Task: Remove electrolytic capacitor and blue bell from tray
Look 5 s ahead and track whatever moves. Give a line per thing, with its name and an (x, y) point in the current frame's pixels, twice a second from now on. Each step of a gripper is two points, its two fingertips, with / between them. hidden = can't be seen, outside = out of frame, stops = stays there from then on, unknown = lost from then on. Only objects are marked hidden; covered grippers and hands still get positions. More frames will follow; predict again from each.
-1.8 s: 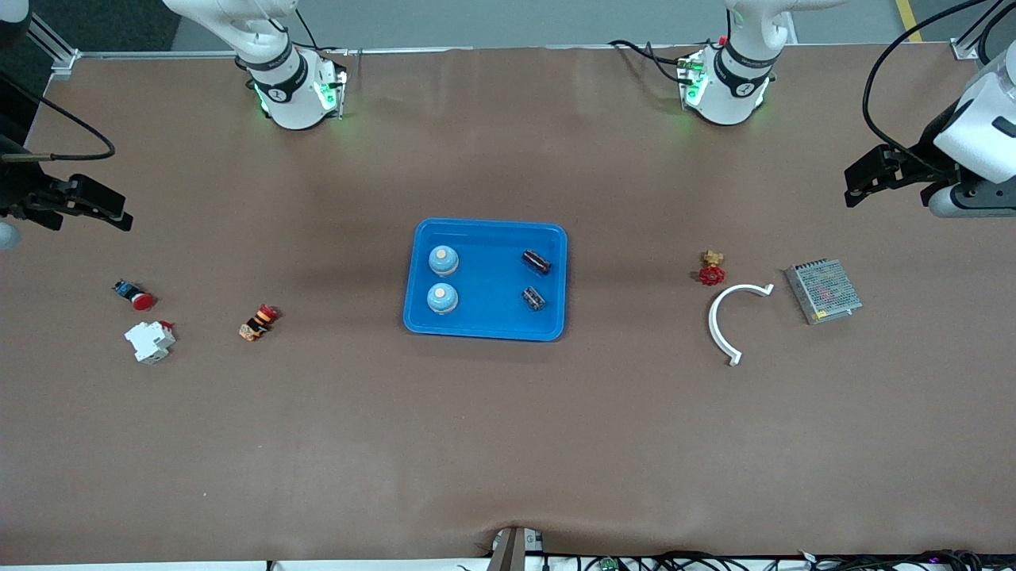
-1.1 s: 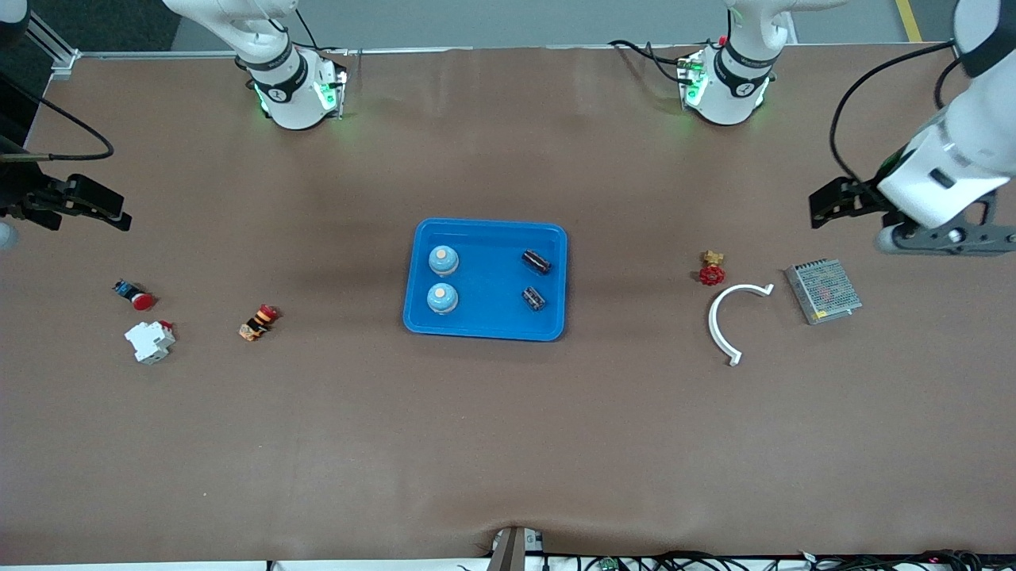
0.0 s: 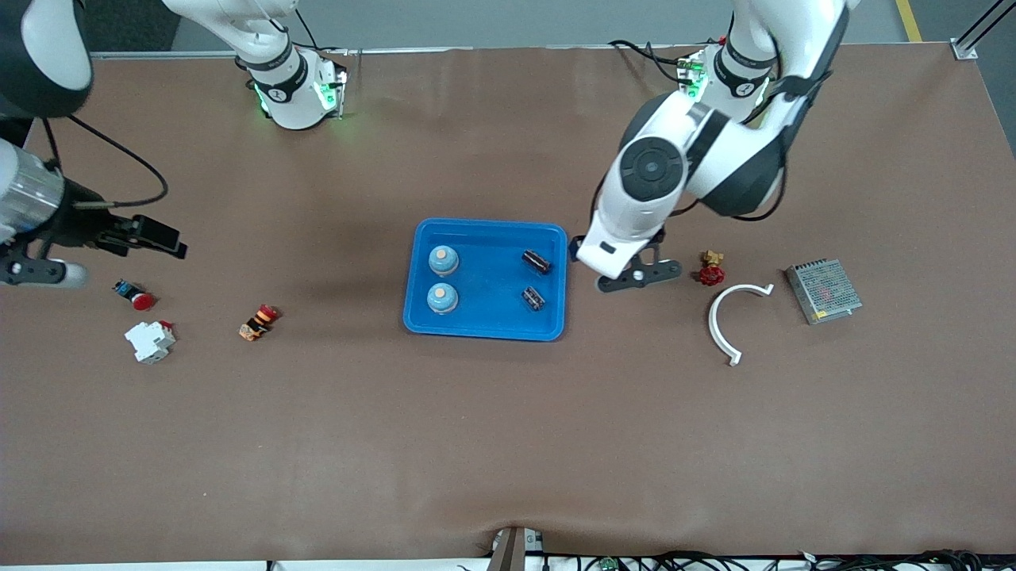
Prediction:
blue bell: (443, 298) (443, 298) (443, 298) (443, 298) (443, 298) (443, 298) (443, 298) (443, 298) (443, 298) (427, 305) (379, 325)
robot's left gripper: (586, 259)/(634, 248) (545, 271)/(580, 254) (527, 270)/(551, 251) (528, 264)/(545, 249) (530, 263)/(541, 254) (531, 278)/(542, 269) (584, 294)/(597, 283) (659, 308)/(670, 297) (684, 318)/(694, 307) (686, 334)/(695, 324) (685, 346)/(703, 324)
robot's right gripper: (130, 251)/(184, 253) (219, 268)/(267, 275) (300, 285)/(344, 296) (360, 292)/(400, 306) (398, 283)/(435, 298) (411, 283)/(447, 298) (417, 290)/(452, 306) (425, 289)/(461, 305) (436, 291)/(461, 301) (429, 292)/(455, 303) (384, 310)/(413, 320)

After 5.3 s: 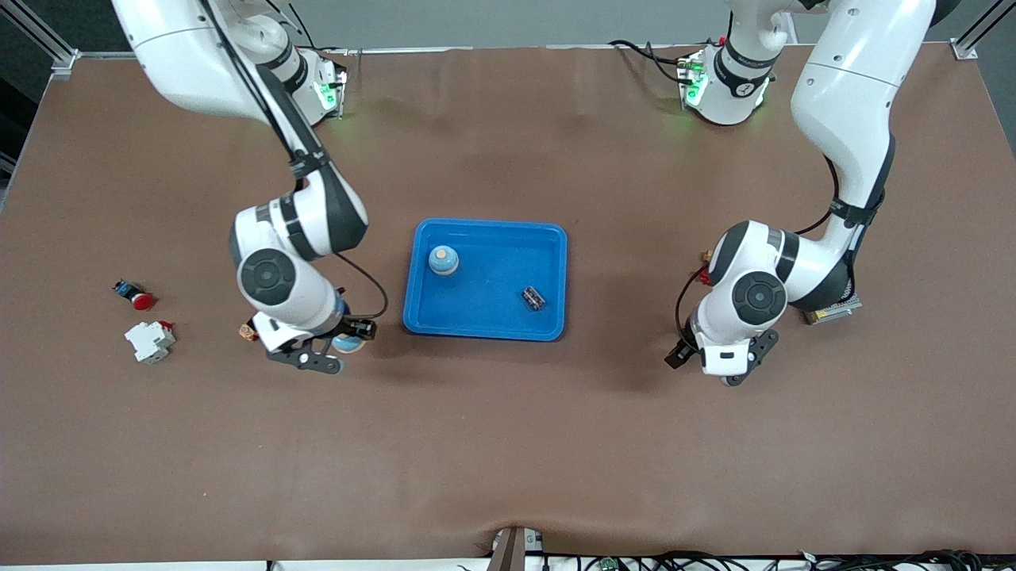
blue bell: (348, 338) (341, 352) (357, 360) stops
robot's left gripper: (675, 356)/(702, 325) (629, 352)/(659, 322) (565, 327)/(597, 299) (531, 307)/(561, 283) (524, 306)/(546, 287) (527, 304)/(538, 295) (540, 321)/(551, 311) (628, 328)/(642, 318) (698, 330)/(713, 322) (755, 329)/(769, 321) (763, 334)/(777, 327)
robot's right gripper: (335, 328)/(365, 335) (327, 343)/(357, 350) (345, 353)/(371, 360) (350, 354)/(378, 361) (364, 326)/(403, 336) (400, 277)/(440, 288) (422, 256)/(460, 267) (420, 256)/(458, 266) (427, 252)/(464, 262) (427, 256)/(464, 265) (433, 259)/(458, 265)

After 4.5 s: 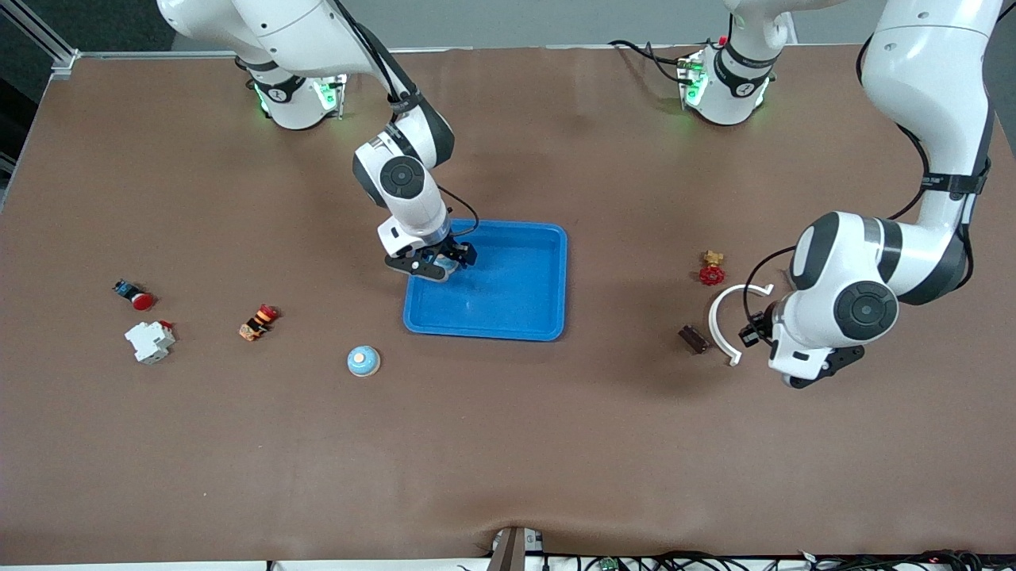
blue bell: (443, 260) (436, 262) (428, 265) (414, 267) (363, 273) (321, 282) (314, 287) stops
robot's left gripper: (753, 329)/(767, 321) (762, 334)/(776, 327) (761, 335)/(775, 328) (764, 354)/(804, 333) (797, 366)/(841, 342) (832, 342)/(885, 319) (858, 291)/(923, 275) (873, 231)/(942, 224) (871, 203)/(940, 197) (860, 197)/(928, 192) (857, 199)/(925, 194)
robot's right gripper: (427, 255)/(464, 265) (432, 259)/(459, 265) (430, 260)/(456, 267) (399, 265)/(427, 271) (349, 269)/(378, 271) (302, 281)/(330, 280) (300, 289)/(327, 287) (297, 292)/(325, 290) (284, 292)/(323, 290) (240, 298)/(284, 298) (112, 296)/(165, 300)

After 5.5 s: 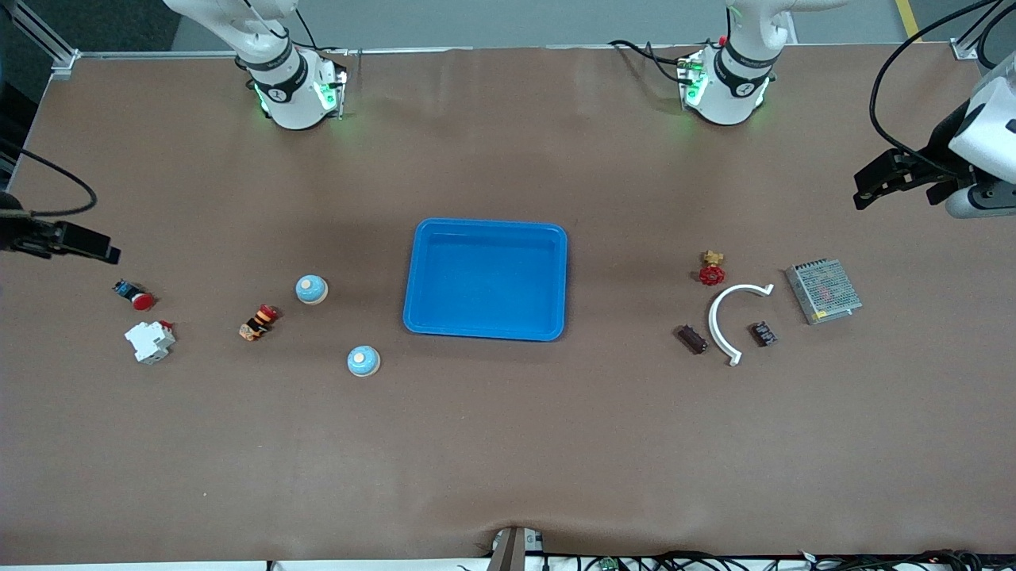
robot's right gripper: (55, 253)/(116, 258) outside/(56, 205) (8, 196)/(74, 203) (12, 196)/(77, 203) (16, 200)/(80, 207) (13, 201)/(78, 208) outside/(66, 213) outside/(55, 217) stops

